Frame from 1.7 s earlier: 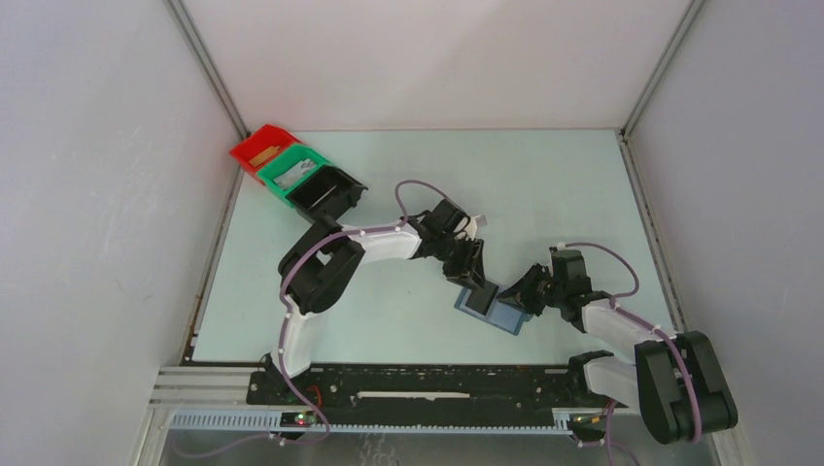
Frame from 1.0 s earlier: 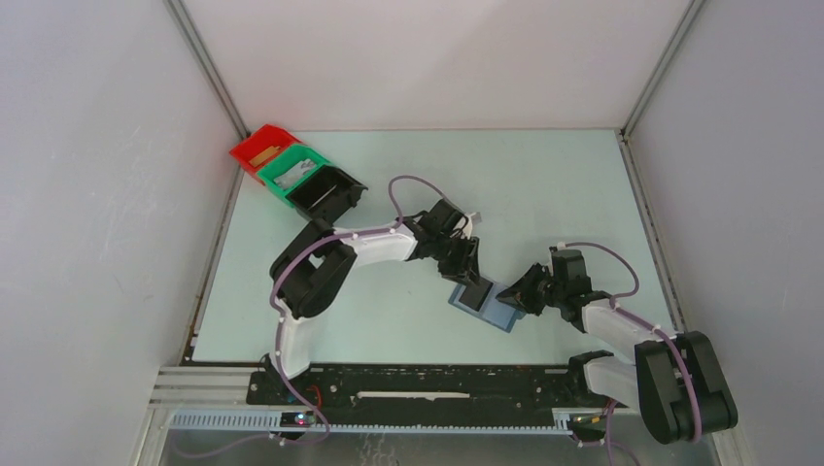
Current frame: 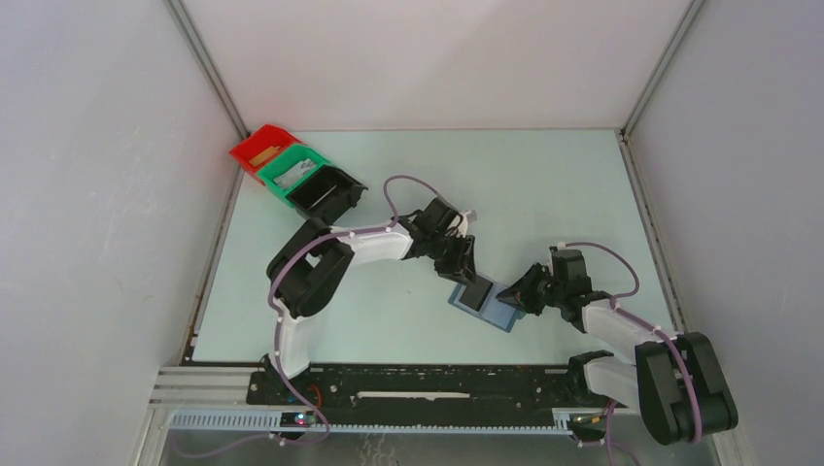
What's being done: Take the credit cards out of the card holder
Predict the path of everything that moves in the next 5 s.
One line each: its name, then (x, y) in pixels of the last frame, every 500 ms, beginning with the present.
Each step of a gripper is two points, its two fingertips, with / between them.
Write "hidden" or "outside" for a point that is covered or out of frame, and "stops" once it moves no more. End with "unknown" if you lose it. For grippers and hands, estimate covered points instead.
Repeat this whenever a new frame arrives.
black credit card: (475, 292) (478, 294) (479, 296) (480, 296) (483, 296) (487, 297) (489, 299) stops

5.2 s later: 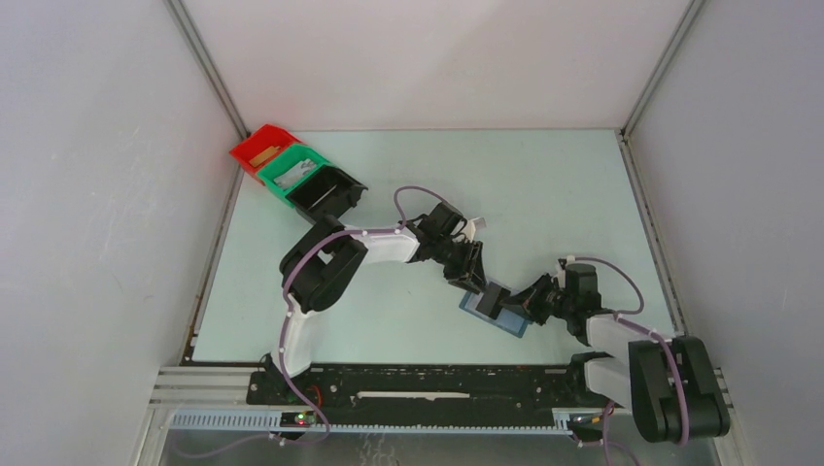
black credit card: (493, 301) (505, 300) (503, 287) (488, 269) (479, 260) (465, 245) (313, 183) hidden hidden hidden hidden
robot's left gripper: (480, 291)/(487, 291) (469, 284)/(478, 283) (461, 261)/(473, 260) (471, 266)/(481, 262) (477, 261)/(481, 259) (463, 243)/(463, 243) (312, 170)/(312, 170) (308, 182)/(308, 182) (321, 188)/(321, 188) (318, 185)/(330, 194) (418, 179)/(435, 185)
robot's right gripper: (503, 302)/(503, 302) (514, 301)/(514, 301) (517, 292)/(517, 292) (497, 269)/(497, 269) (489, 260)/(489, 260) (485, 253)/(494, 267) (492, 259)/(506, 276) (491, 265)/(506, 283) (490, 267)/(506, 284) (492, 269)/(507, 287) (496, 274)/(509, 288)

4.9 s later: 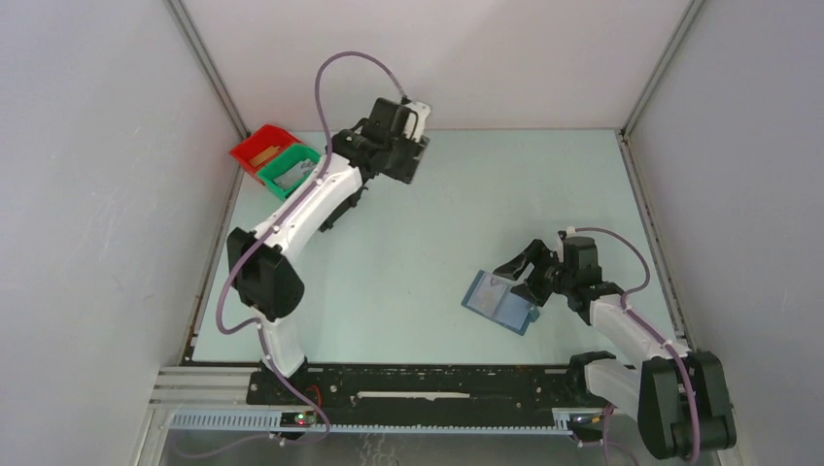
silver credit card: (487, 295) (487, 295) (482, 296) (480, 299) (480, 299) (482, 299) (484, 300) (500, 301) stops
robot's left gripper: (393, 165)/(410, 173) (466, 268)/(481, 269) (471, 274)/(484, 273) (469, 286)/(482, 282) (470, 290)/(484, 287) (470, 293)/(485, 290) (479, 293)/(494, 291) (491, 292)/(505, 290) (497, 304)/(511, 302) (500, 301)/(514, 299) (496, 293)/(510, 290)
robot's right gripper: (496, 271)/(511, 288) (500, 282)/(506, 288) (496, 286)/(496, 286) (503, 279)/(504, 280) (512, 297)/(513, 298) (512, 297)/(513, 298) (511, 296)/(512, 298) (513, 294)/(514, 296) (513, 293)/(516, 297) (515, 290)/(520, 296) (520, 291)/(525, 296)

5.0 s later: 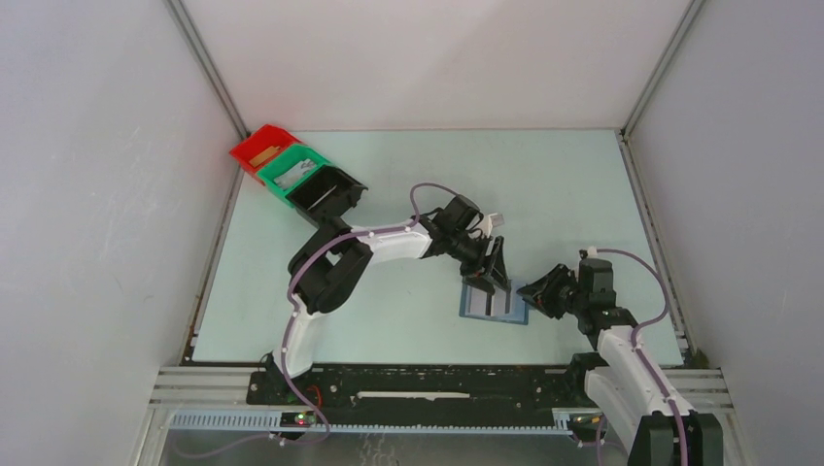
silver credit card: (502, 300) (503, 301) (503, 301) (502, 300) (501, 300) (500, 299) (483, 291) (457, 278) hidden hidden hidden
robot's left gripper: (496, 293)/(510, 290) (496, 293)/(510, 290) (492, 299)/(507, 296) (484, 295)/(498, 291) (487, 298)/(498, 295) (493, 299)/(495, 298) (494, 298)/(494, 298) (454, 278)/(454, 278) (361, 200)/(361, 200) (300, 159)/(300, 159) (296, 169)/(296, 169)

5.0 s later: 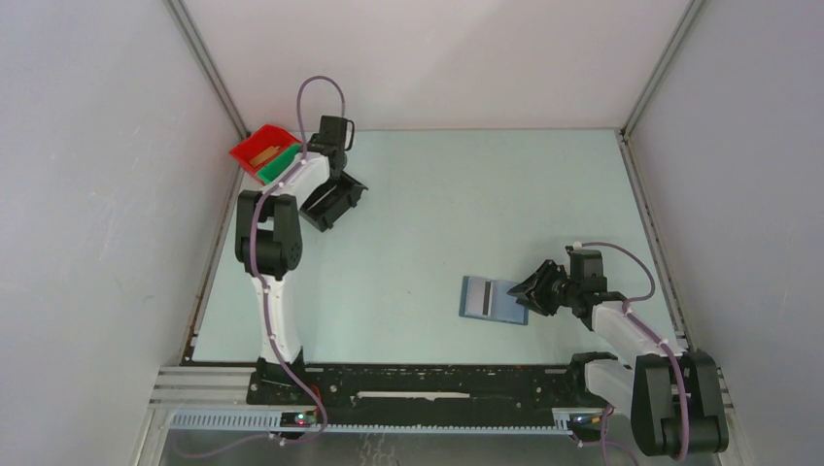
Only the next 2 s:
robot's left gripper: (296, 169)/(296, 169) (295, 171)/(296, 172) (302, 174)/(304, 176) (313, 117)/(320, 119) (335, 175)/(345, 175)
robot's right gripper: (510, 291)/(518, 299) (510, 290)/(518, 298) (511, 285)/(520, 295) (543, 194)/(561, 204) (553, 205)/(579, 212)

